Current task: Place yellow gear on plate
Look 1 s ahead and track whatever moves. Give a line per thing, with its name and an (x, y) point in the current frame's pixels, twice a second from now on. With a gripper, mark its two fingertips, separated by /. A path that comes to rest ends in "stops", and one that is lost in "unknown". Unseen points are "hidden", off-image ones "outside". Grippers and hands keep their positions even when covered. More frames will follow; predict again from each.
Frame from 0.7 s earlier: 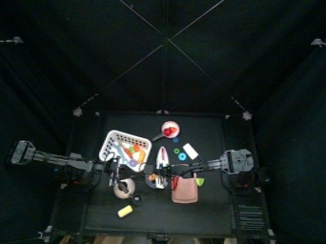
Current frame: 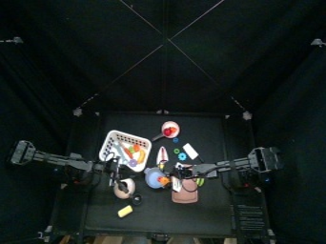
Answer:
yellow-orange gear: (165, 181) (180, 179) (184, 173)
robot's right gripper: (162, 187)/(164, 176) (180, 184)/(184, 176) (181, 177)/(186, 169)

